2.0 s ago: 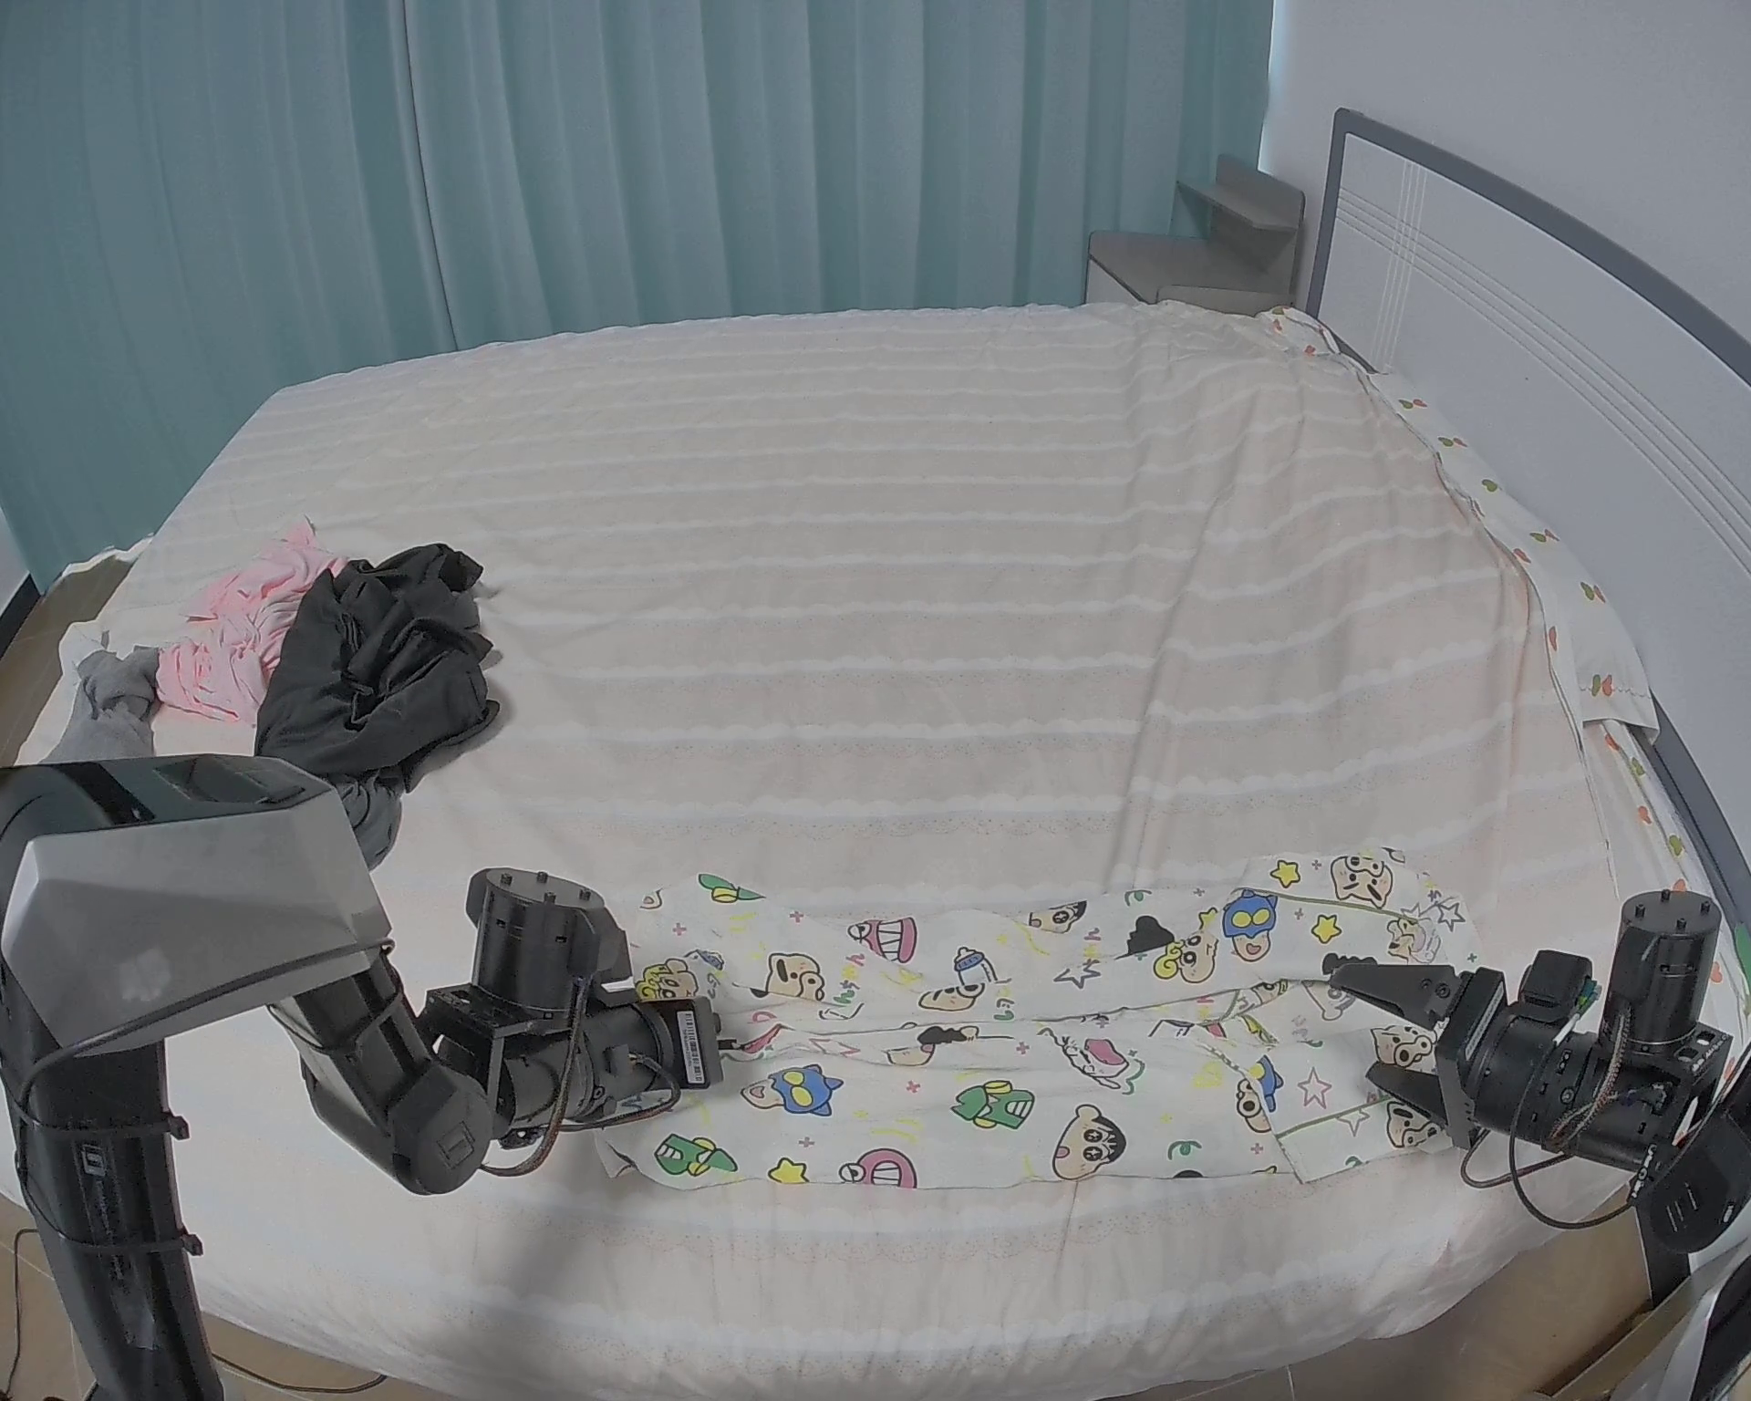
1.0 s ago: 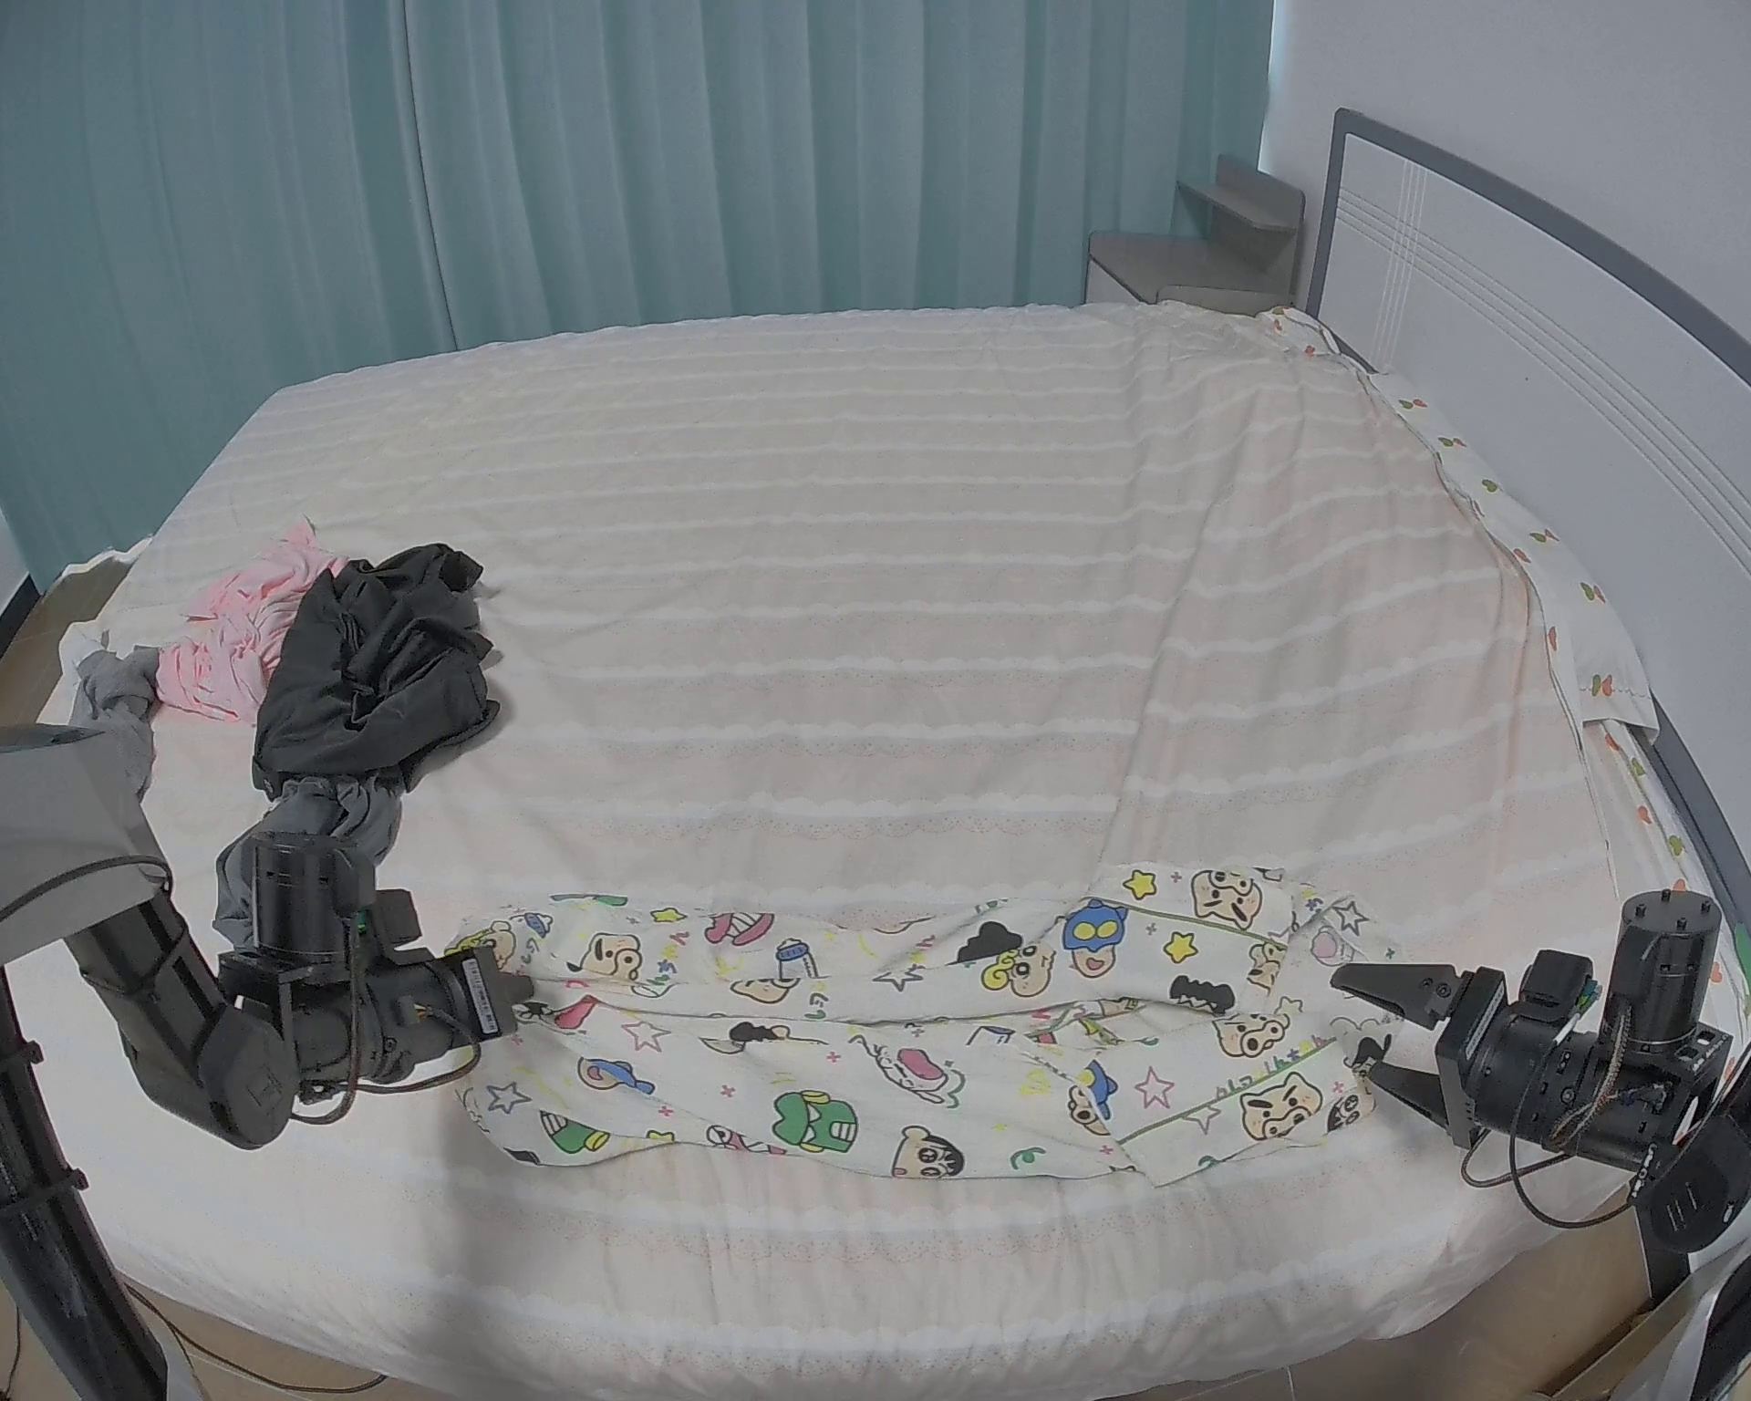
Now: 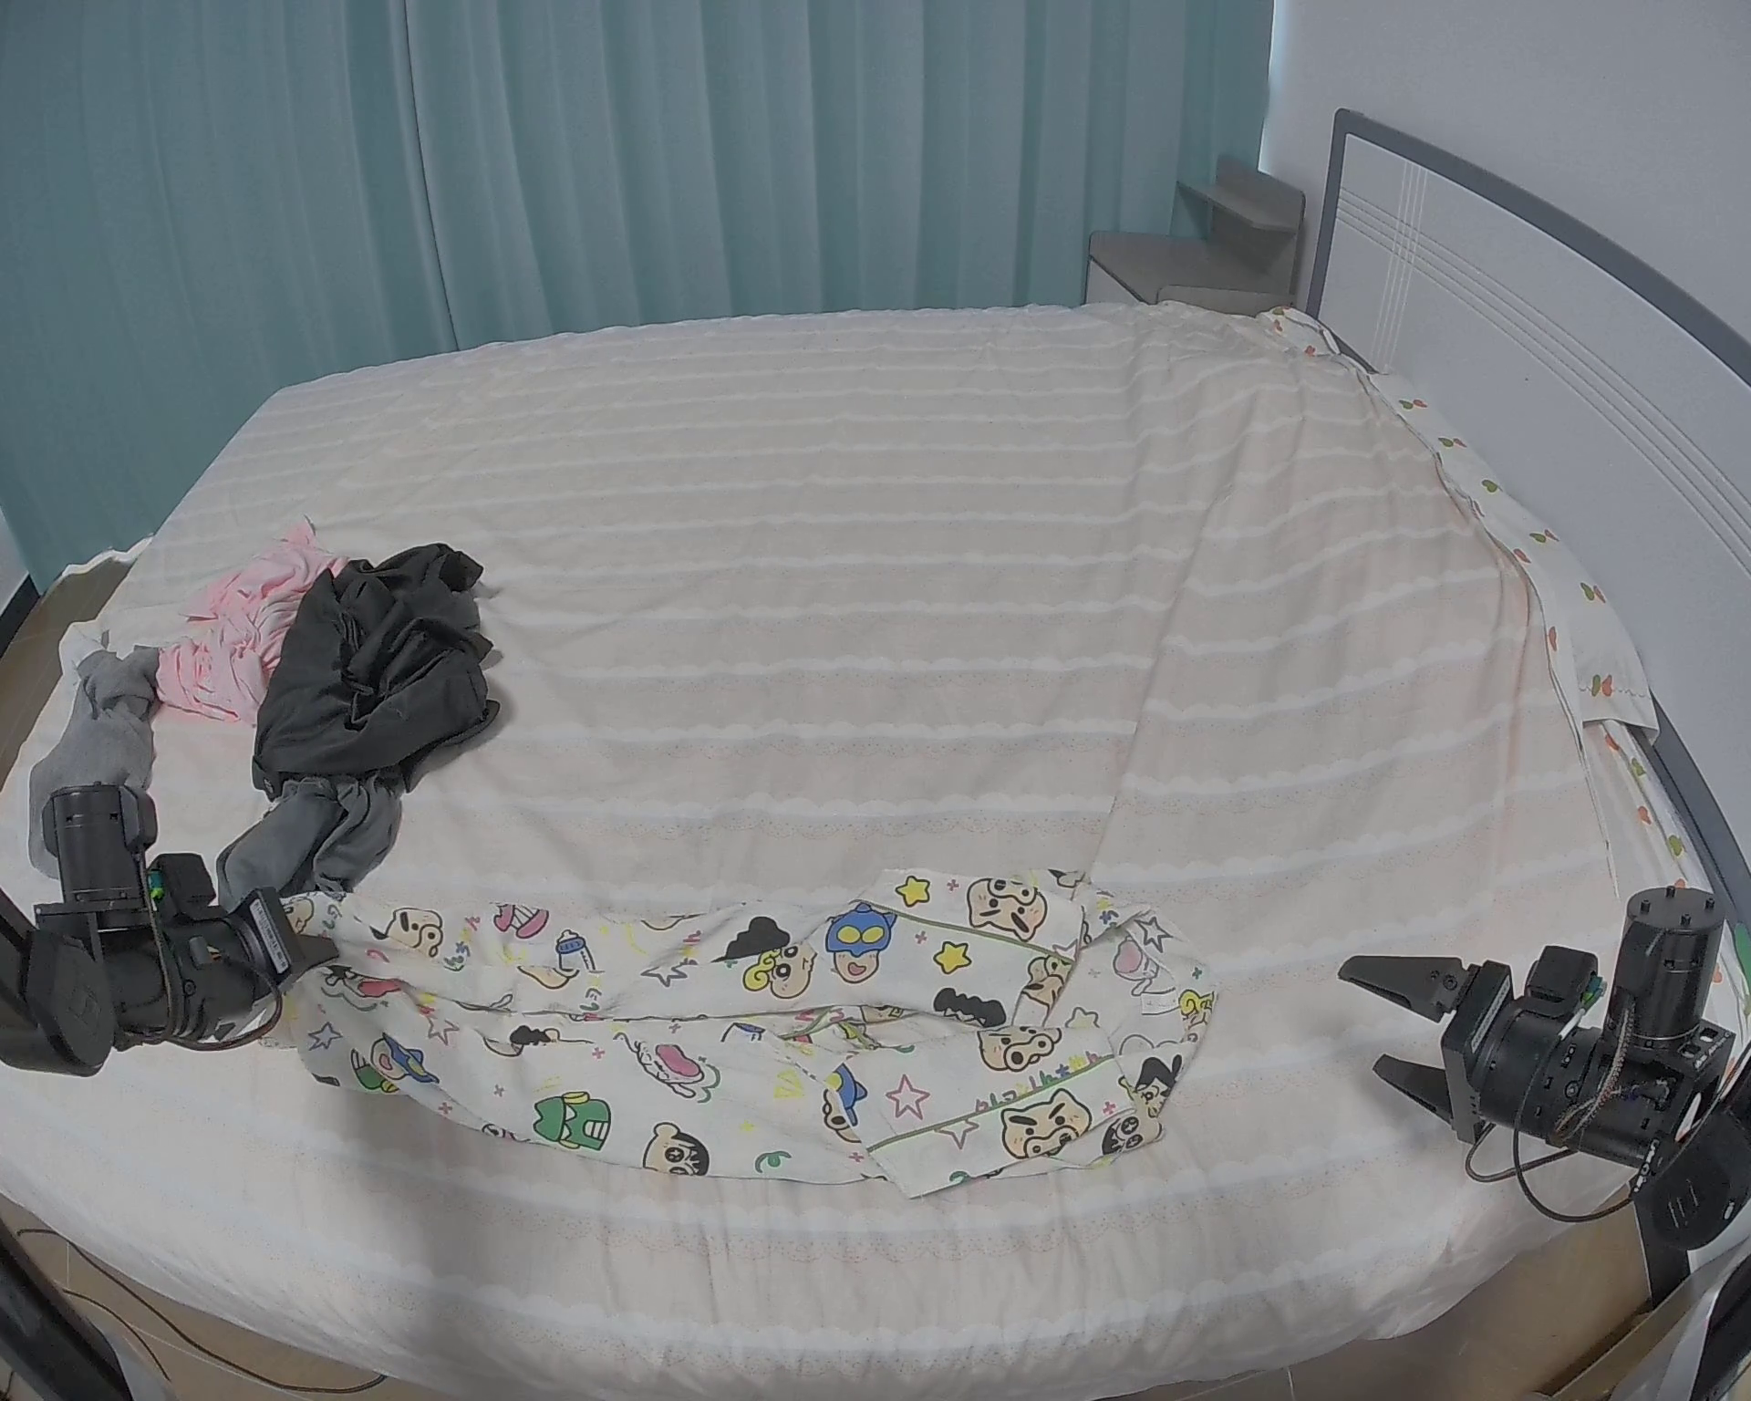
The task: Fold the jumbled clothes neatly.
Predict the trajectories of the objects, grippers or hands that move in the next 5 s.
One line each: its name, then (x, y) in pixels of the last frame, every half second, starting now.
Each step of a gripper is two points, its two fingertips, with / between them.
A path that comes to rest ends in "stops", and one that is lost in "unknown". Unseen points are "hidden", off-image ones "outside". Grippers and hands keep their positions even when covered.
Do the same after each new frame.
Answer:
white cartoon-print pajama shirt: (763, 1032) (820, 1032) (876, 1032) (933, 1032) (946, 1033) stops
robot's left gripper: (326, 948)/(330, 944) (575, 896)/(582, 893) (1016, 849)/(1026, 846) (986, 884)/(1124, 846) (848, 844)/(1012, 787) (579, 980)/(721, 922) (480, 1060)/(586, 994) (473, 1068)/(578, 1004) (471, 1070)/(576, 1007) (475, 1076)/(580, 1013) (479, 1083)/(584, 1021)
robot's right gripper: (1349, 957)/(1379, 1050) (1354, 947)/(1383, 1041) (1355, 946)/(1384, 1039) (1350, 952)/(1380, 1045) (1349, 953)/(1379, 1045) (1350, 948)/(1380, 1038) (1280, 930)/(1320, 1006) (1128, 943)/(1235, 989) (970, 983)/(1124, 967) (964, 1044)/(1110, 999) (1078, 984)/(1221, 954)

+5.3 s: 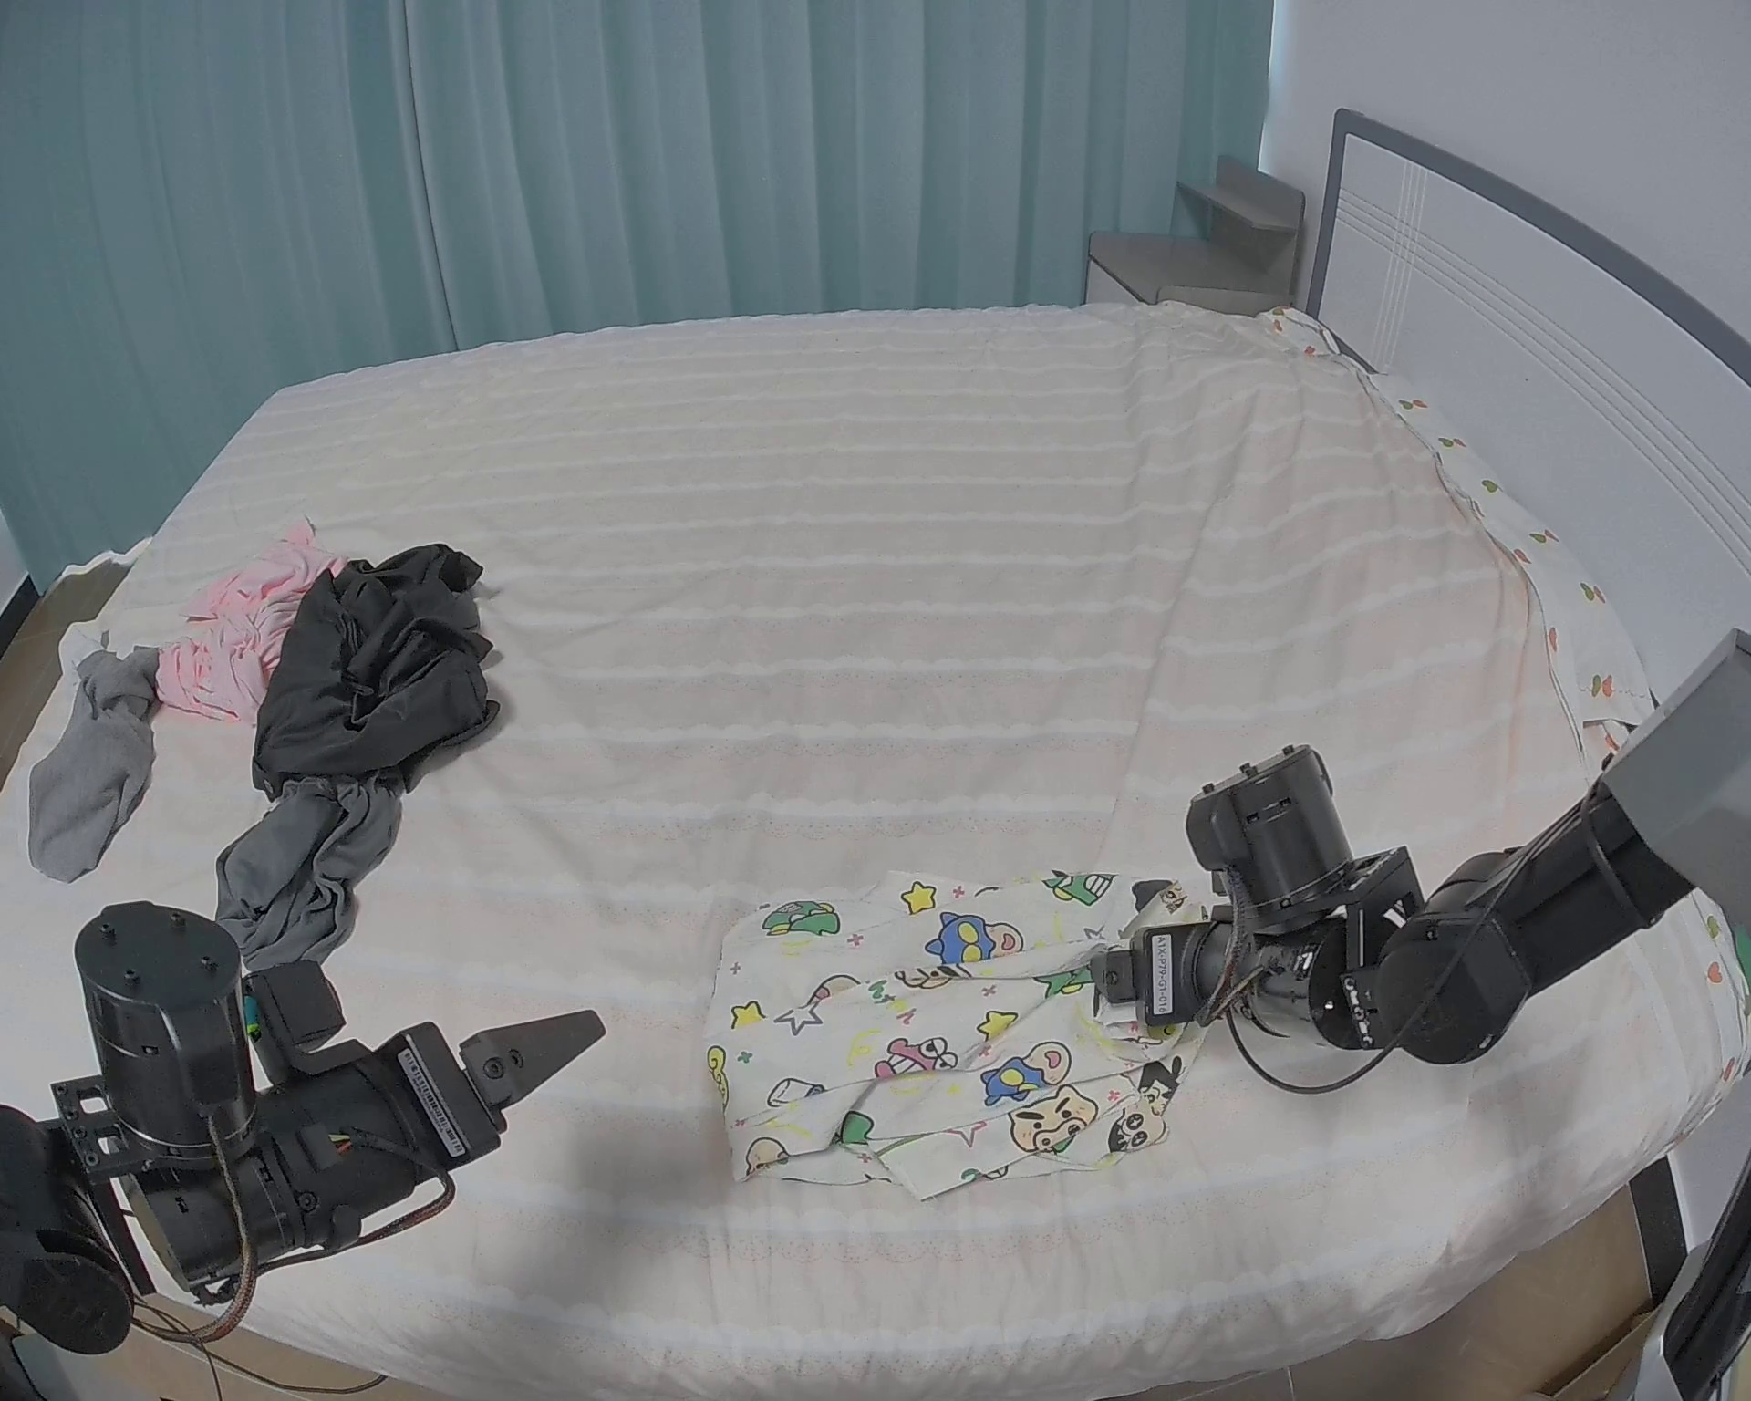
robot's left gripper: (479, 1084)/(584, 1023) (480, 1084)/(584, 1023) (481, 1087)/(587, 1026) (486, 1093)/(592, 1034) (489, 1101)/(596, 1044) (491, 1105)/(599, 1048) (492, 1107)/(601, 1051) (495, 1110)/(604, 1054) (505, 1111)/(614, 1056) stops
robot's right gripper: (1099, 949)/(1239, 934) (1133, 949)/(1260, 961) (1141, 880)/(1259, 906) (1073, 871)/(1202, 890) (1045, 936)/(1176, 953) (1108, 883)/(1224, 917) (1157, 779)/(1255, 841) (1158, 786)/(1256, 847) (1008, 851)/(1121, 896) (990, 922)/(1101, 960) (1057, 923)/(1161, 964)

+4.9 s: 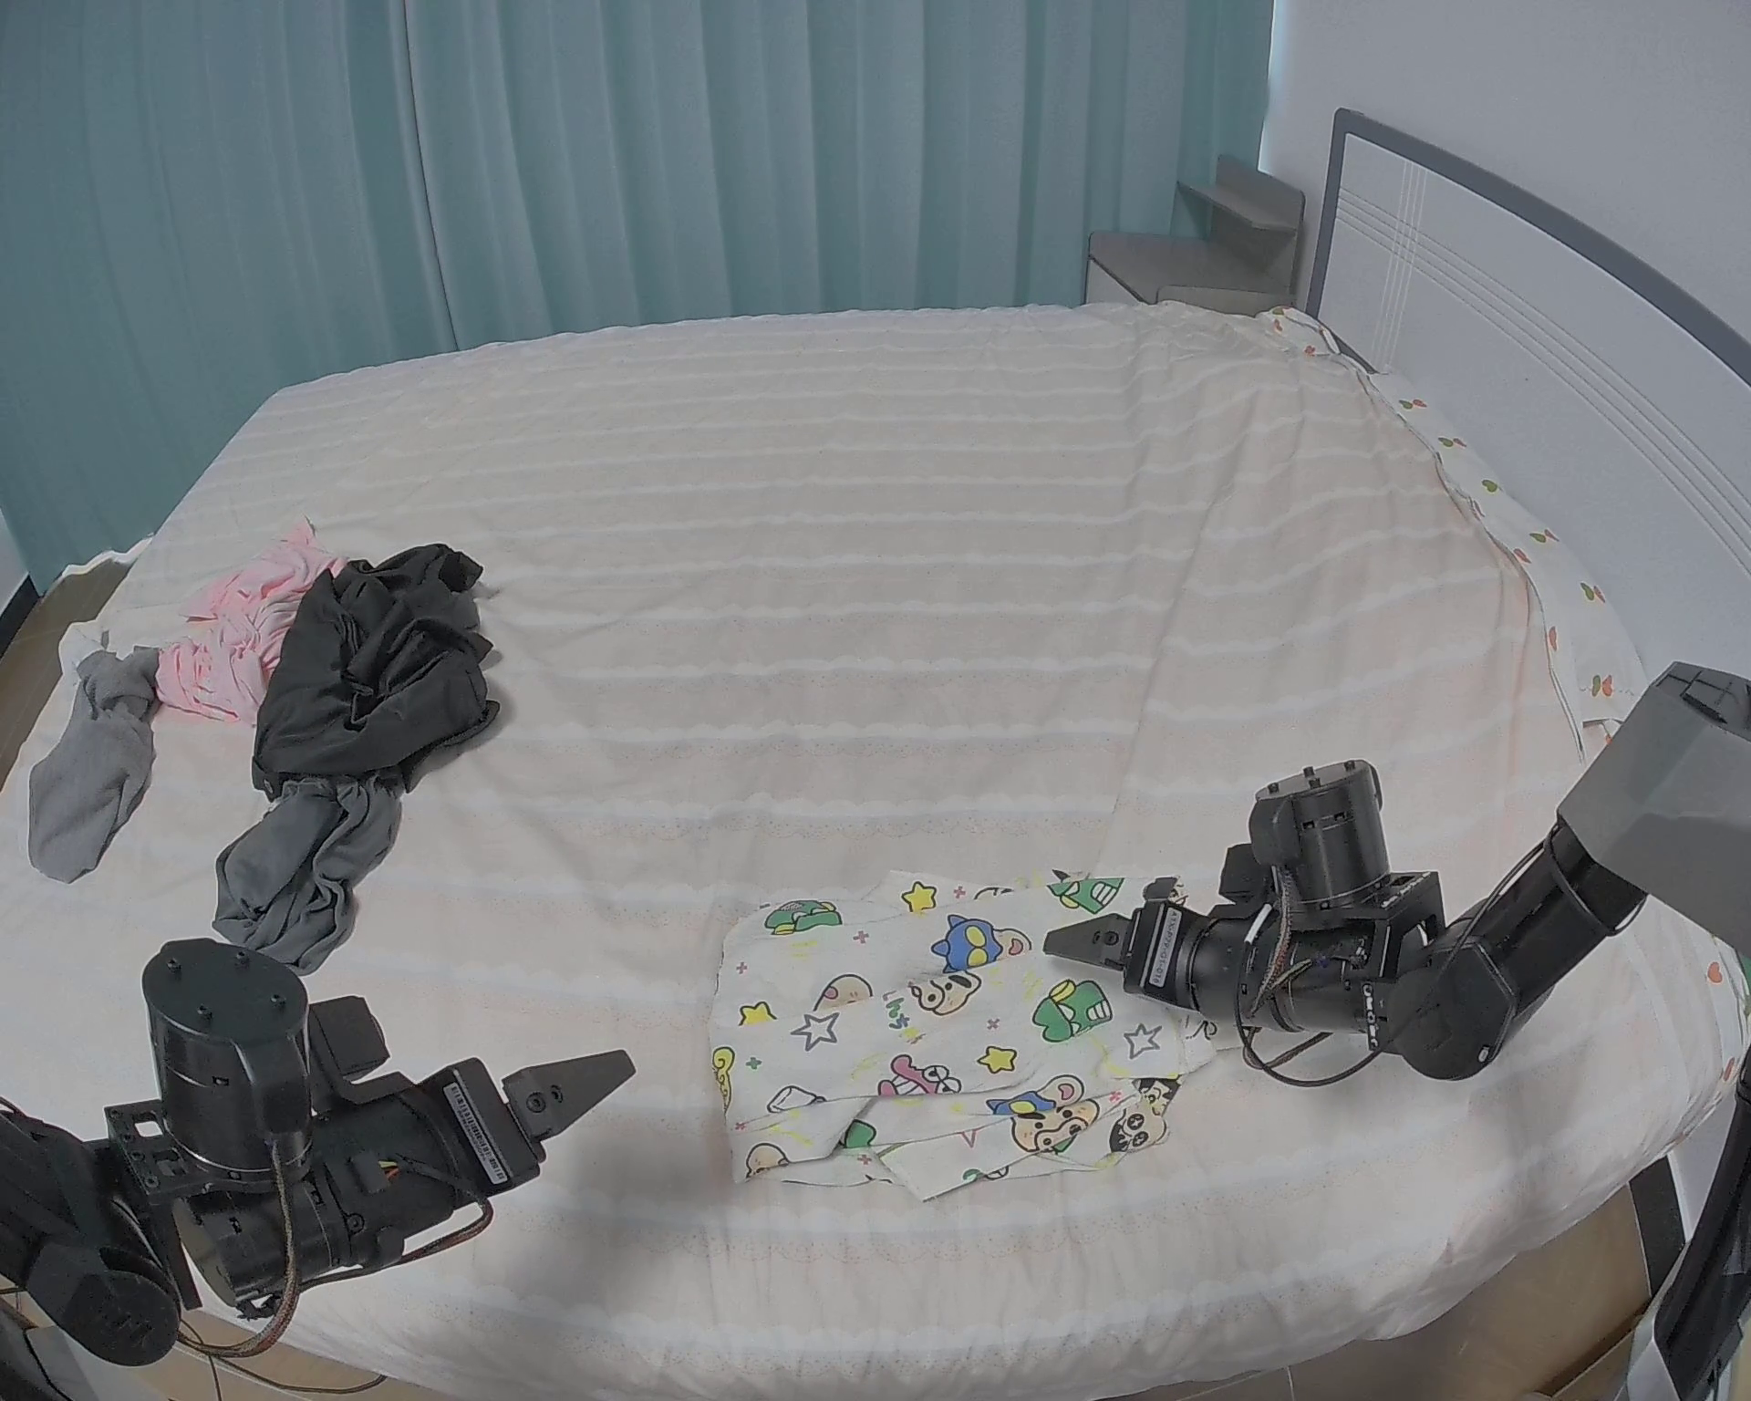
robot's right gripper: (1048, 929)/(1154, 970) (1080, 861)/(1183, 907) (1048, 913)/(1152, 951) (1112, 970)/(1117, 971) (1173, 1021)/(1178, 1022) (1191, 1073)/(1195, 1074) (1195, 1116)/(1199, 1117) (1196, 1028)/(1201, 1029) (1110, 1049)/(1114, 1050) (1060, 1019)/(1162, 1037) (1114, 931)/(1202, 974)

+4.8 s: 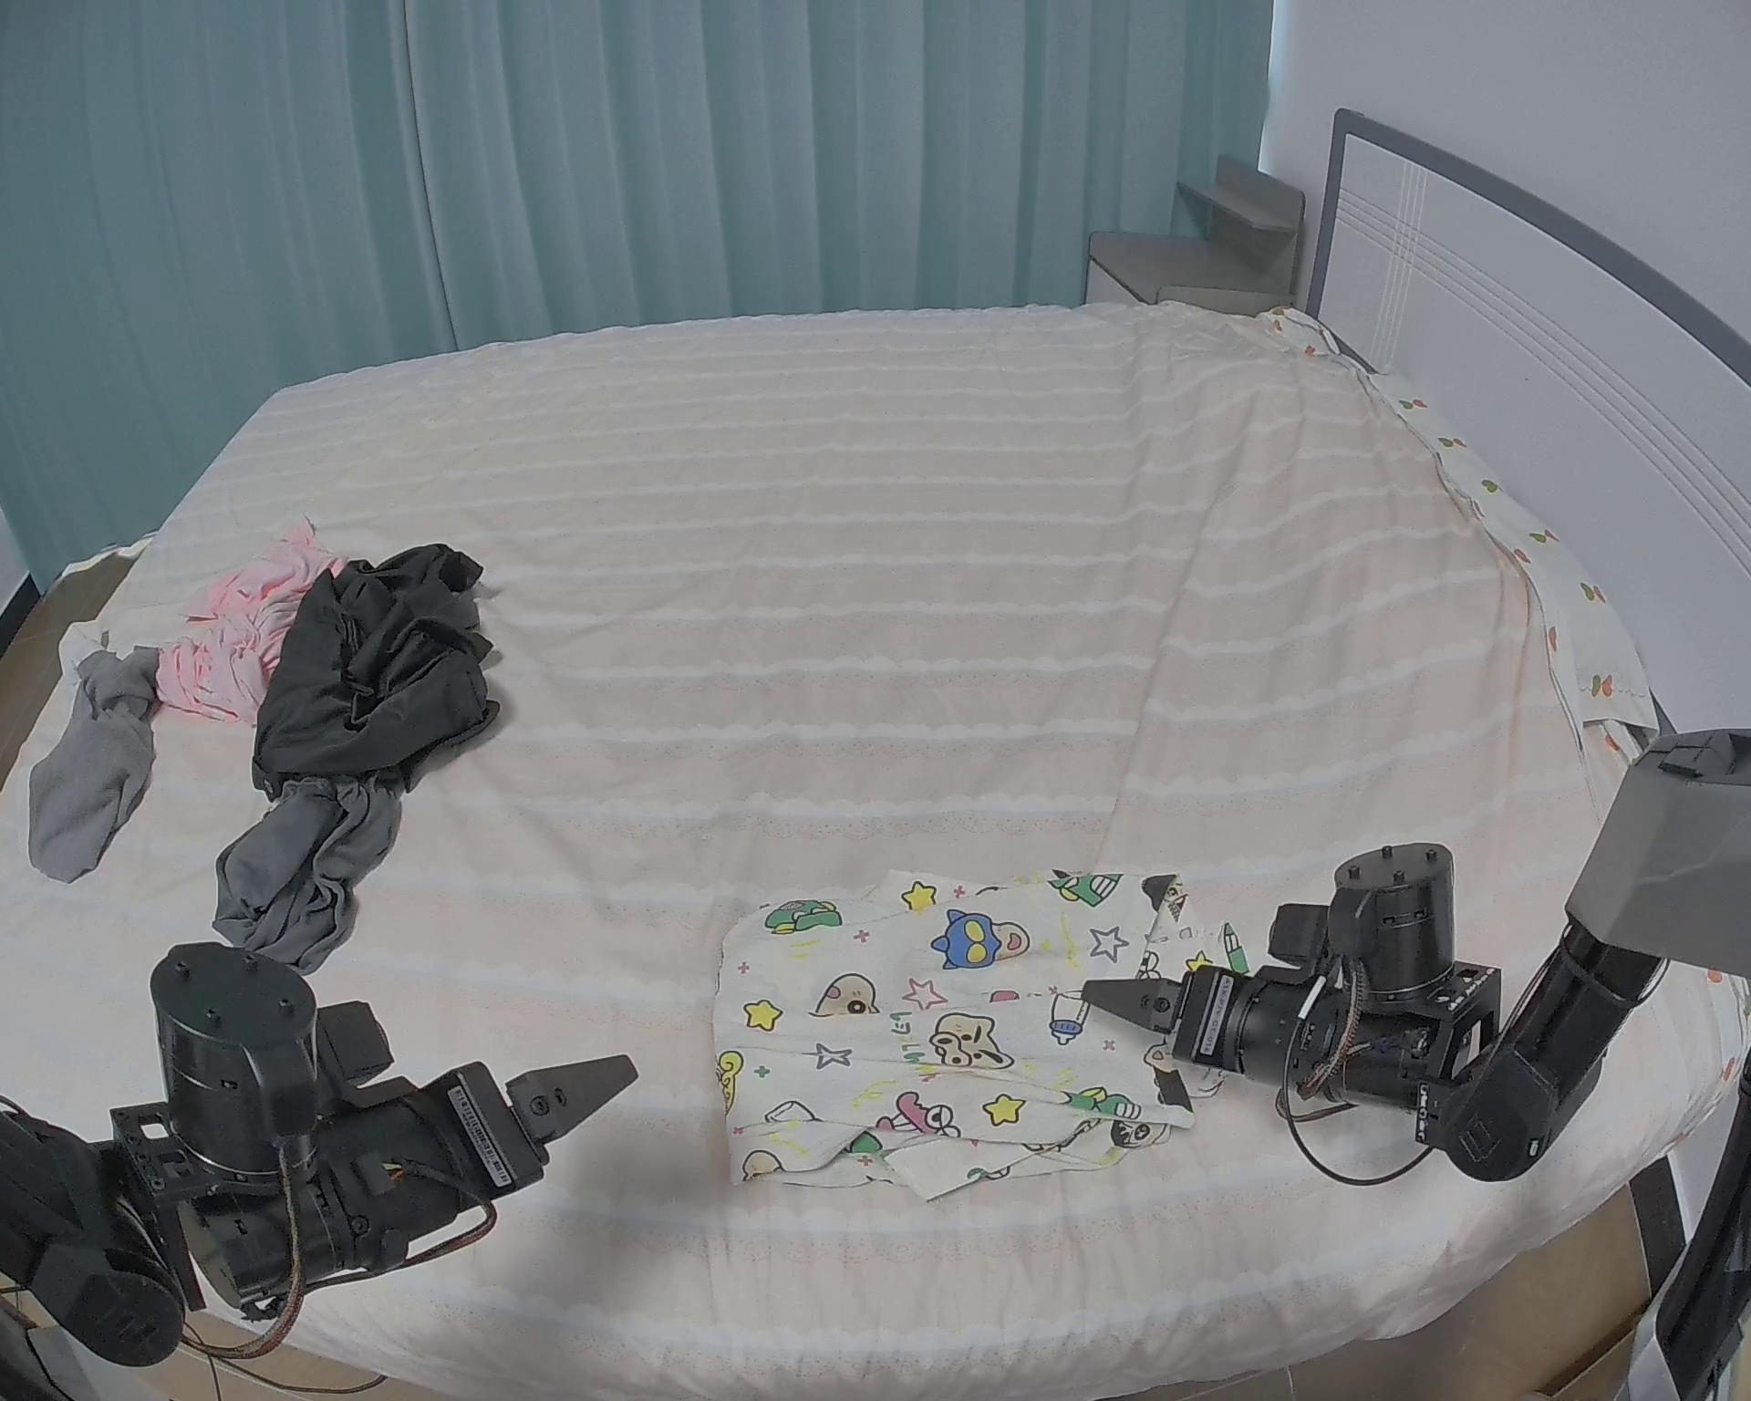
white cartoon-print pajama shirt: (974, 1032) (974, 1032) (974, 1032) (974, 1032) (974, 1032) (974, 1032) (974, 1032) (976, 1033) (977, 1034) (867, 1013) (627, 980)
robot's left gripper: (510, 1122)/(619, 1066) (512, 1123)/(619, 1064) (513, 1116)/(616, 1050) (513, 1084)/(618, 1019) (511, 972)/(643, 938) (600, 990)/(727, 966) (694, 1023)/(804, 983) (737, 1030)/(842, 984) (805, 1027)/(812, 1023) (664, 969)/(671, 965) (425, 947)/(430, 942)
robot's right gripper: (1086, 975)/(1183, 1003) (1164, 887)/(1233, 956) (1205, 877)/(1258, 951) (1234, 840)/(1281, 918) (1237, 835)/(1284, 914) (1227, 853)/(1276, 930) (1220, 861)/(1269, 935) (1214, 873)/(1265, 945) stops

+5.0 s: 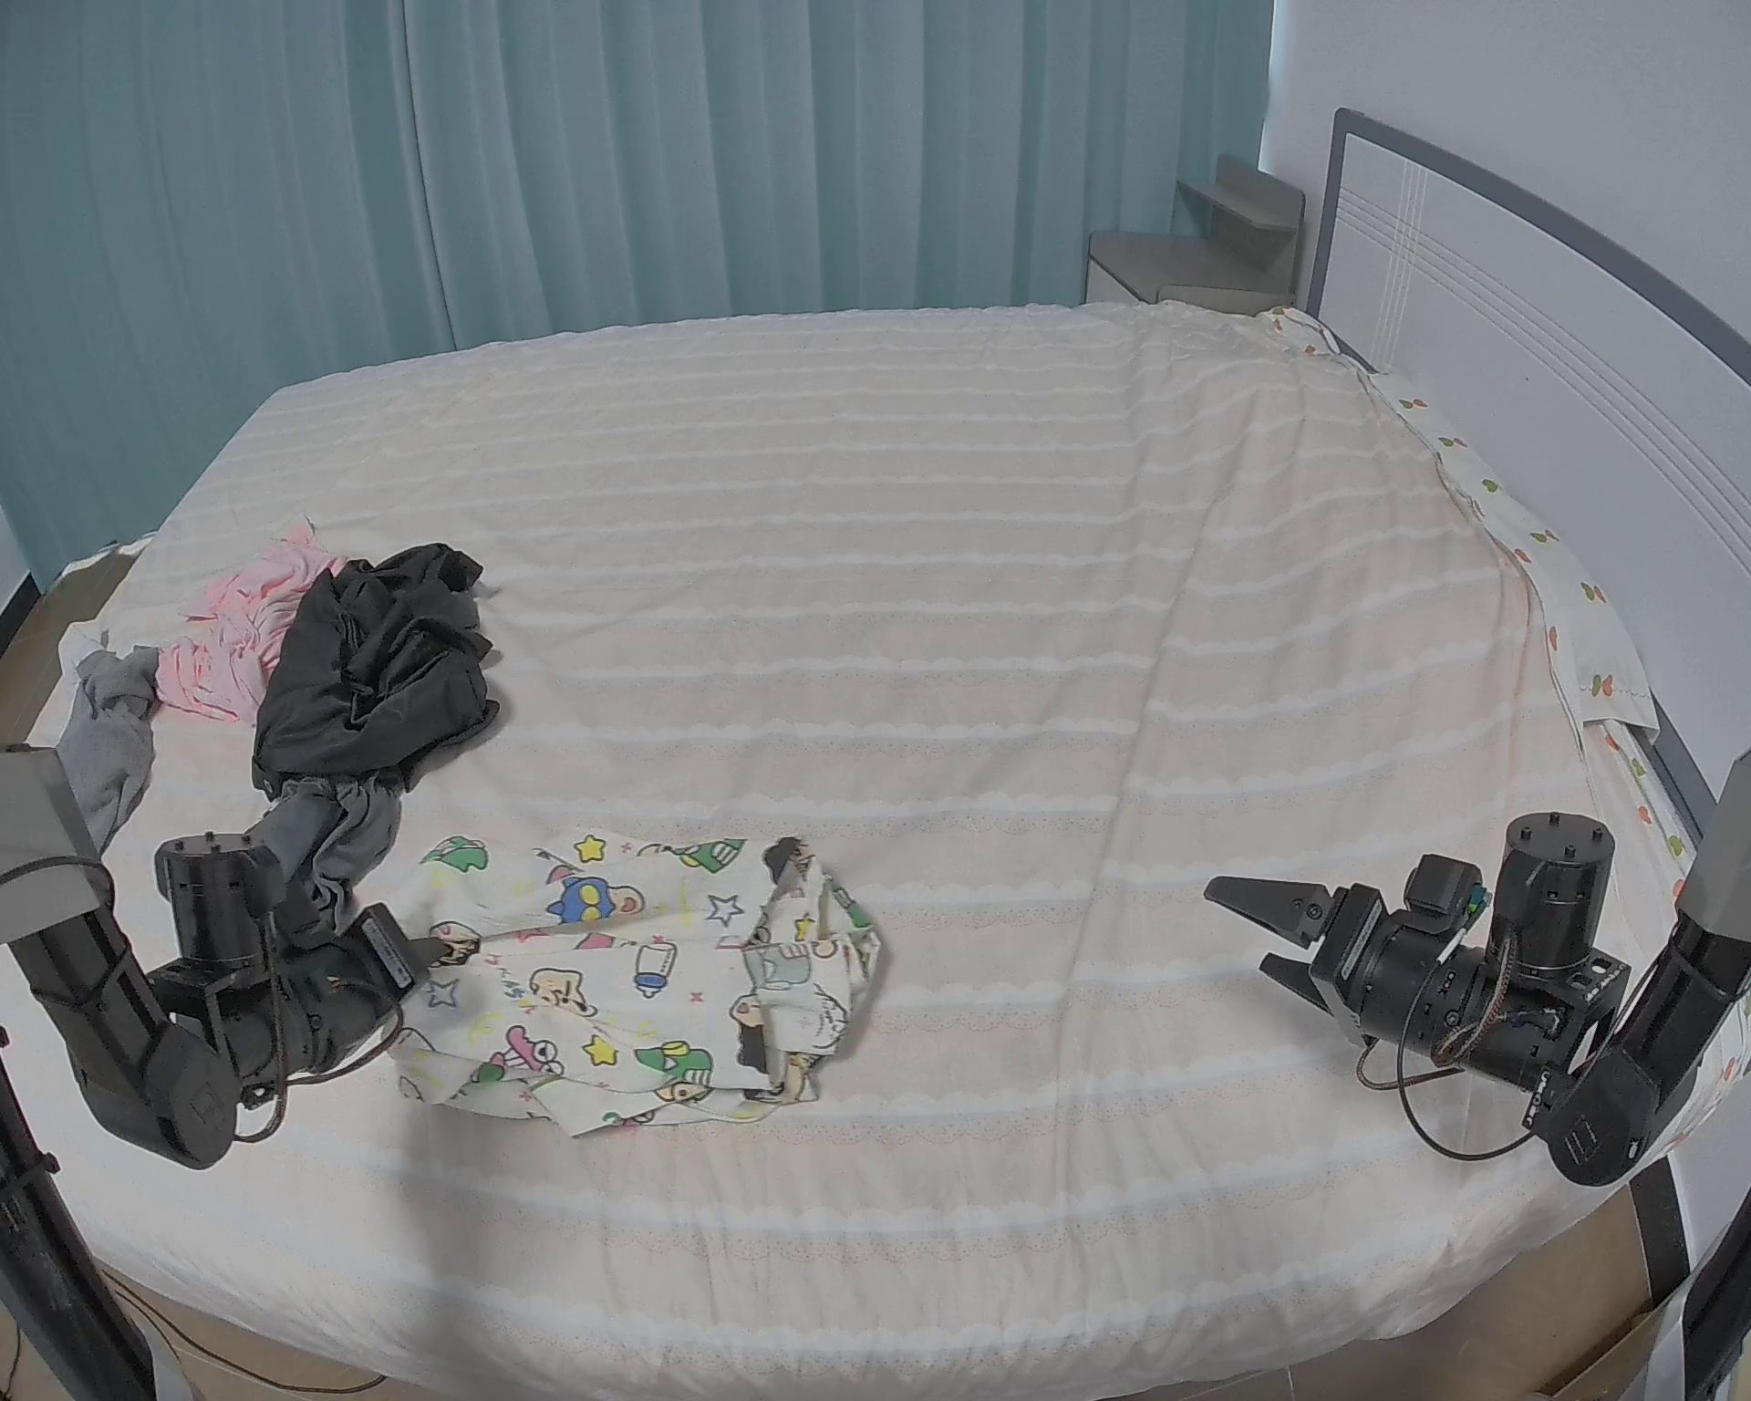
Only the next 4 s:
white cartoon-print pajama shirt: (627, 980) (531, 975) (453, 971) stops
robot's left gripper: (425, 947)/(430, 942) (286, 959)/(290, 953) (250, 1038)/(299, 958) (190, 930)/(225, 861) (203, 898)/(167, 895) (297, 1264)/outside outside (118, 1166)/(223, 1242) (79, 1182)/(200, 1228)
robot's right gripper: (1215, 875)/(1266, 947) (1215, 874)/(1266, 947) (1228, 848)/(1276, 923) (1370, 775)/(1396, 853) (1576, 881)/(1594, 918) (1650, 1118)/(1687, 1076) (1648, 1177)/(1724, 1100) (1657, 1168)/(1740, 1099) (1636, 1186)/(1731, 1119)

